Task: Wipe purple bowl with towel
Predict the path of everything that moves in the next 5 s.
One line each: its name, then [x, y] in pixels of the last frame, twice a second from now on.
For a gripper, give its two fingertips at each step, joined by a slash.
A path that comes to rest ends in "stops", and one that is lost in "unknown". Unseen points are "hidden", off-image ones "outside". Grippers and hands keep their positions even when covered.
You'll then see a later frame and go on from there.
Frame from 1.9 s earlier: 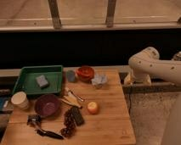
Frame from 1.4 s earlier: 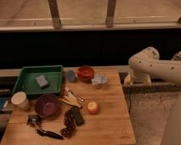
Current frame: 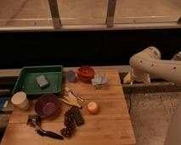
robot's right gripper: [125, 82]/[146, 82] [115, 76]/[134, 74] [111, 75]/[130, 73] [106, 78]/[124, 76] [99, 81]/[115, 78] [96, 82]/[110, 78] [97, 81]/[110, 76] [96, 81]/[109, 76] [96, 81]/[109, 76] [95, 81]/[108, 76] [94, 82]/[107, 77]

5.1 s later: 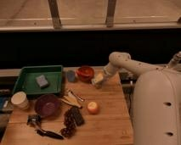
light blue towel: [98, 80] [99, 80] [98, 78] [100, 74] [103, 67] [95, 65] [90, 65] [88, 68] [80, 76] [69, 86] [57, 92]
robot's right gripper: [94, 83]/[106, 78] [97, 83]/[103, 81] [99, 80]/[100, 80] [101, 77]/[102, 76] [104, 71]/[104, 71] [94, 70]/[95, 70] [91, 71]/[91, 70] [90, 72]/[90, 71] [81, 82]/[82, 81] [71, 92]/[72, 91] [57, 97]/[58, 96]

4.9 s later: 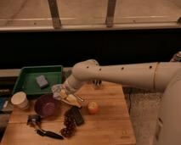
light blue towel: [58, 92] [52, 93] [50, 94] [38, 102] [37, 105] [41, 104] [43, 100] [41, 100] [45, 100] [48, 100] [45, 104]
robot's right gripper: [61, 96]/[62, 95] [55, 98]/[56, 97] [53, 99]/[54, 98] [41, 105]/[42, 104] [40, 111]/[40, 110] [45, 107]/[46, 106] [48, 102]/[48, 101] [43, 108]/[43, 107] [52, 109]/[53, 108] [48, 102]/[49, 101] [41, 106]/[42, 105]

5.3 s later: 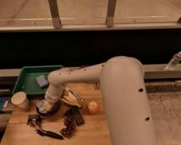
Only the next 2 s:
light blue towel: [43, 106] [49, 104] [45, 102] [46, 104] [49, 107]
robot's right gripper: [46, 110]/[46, 109] [53, 108]/[54, 107] [47, 104]/[48, 104] [45, 112]/[46, 111] [51, 111]/[52, 110]

